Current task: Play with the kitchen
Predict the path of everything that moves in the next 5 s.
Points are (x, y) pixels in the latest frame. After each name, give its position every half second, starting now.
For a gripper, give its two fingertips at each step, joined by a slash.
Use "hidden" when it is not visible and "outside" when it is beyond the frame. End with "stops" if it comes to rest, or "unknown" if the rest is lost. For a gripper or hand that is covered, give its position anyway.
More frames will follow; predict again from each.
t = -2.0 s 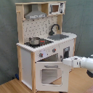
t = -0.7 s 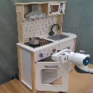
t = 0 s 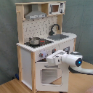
white robot gripper: (46, 56)/(53, 52) (42, 57)/(49, 53) (39, 57)/(45, 54) (38, 56)/(44, 54) (39, 56)/(43, 55) (40, 56)/(42, 55) (40, 55)/(42, 56) (40, 55)/(42, 56) (40, 54)/(42, 56) (39, 54)/(43, 57) (39, 52)/(44, 56)

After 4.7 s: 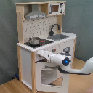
white robot gripper: (39, 53)/(43, 57) (40, 51)/(44, 56) (41, 52)/(47, 56) (44, 54)/(50, 57) (46, 57)/(52, 58) (49, 63)/(55, 65) (49, 66)/(55, 69) (49, 67)/(55, 71) (50, 66)/(56, 71) (51, 67)/(57, 73) (53, 67)/(58, 74)

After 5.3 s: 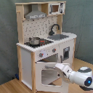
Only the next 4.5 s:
white oven door with window: (52, 77) (52, 77) (52, 77) (52, 77) (52, 76) (51, 74) (50, 74) (50, 73) (50, 73) (48, 72)
white robot gripper: (54, 68)/(59, 75) (58, 68)/(61, 76) (61, 67)/(64, 75) (63, 64)/(66, 73) (65, 62)/(68, 71) (62, 60)/(64, 68) (59, 58)/(61, 66) (57, 57)/(59, 65) (55, 57)/(57, 65) (54, 59)/(56, 67)

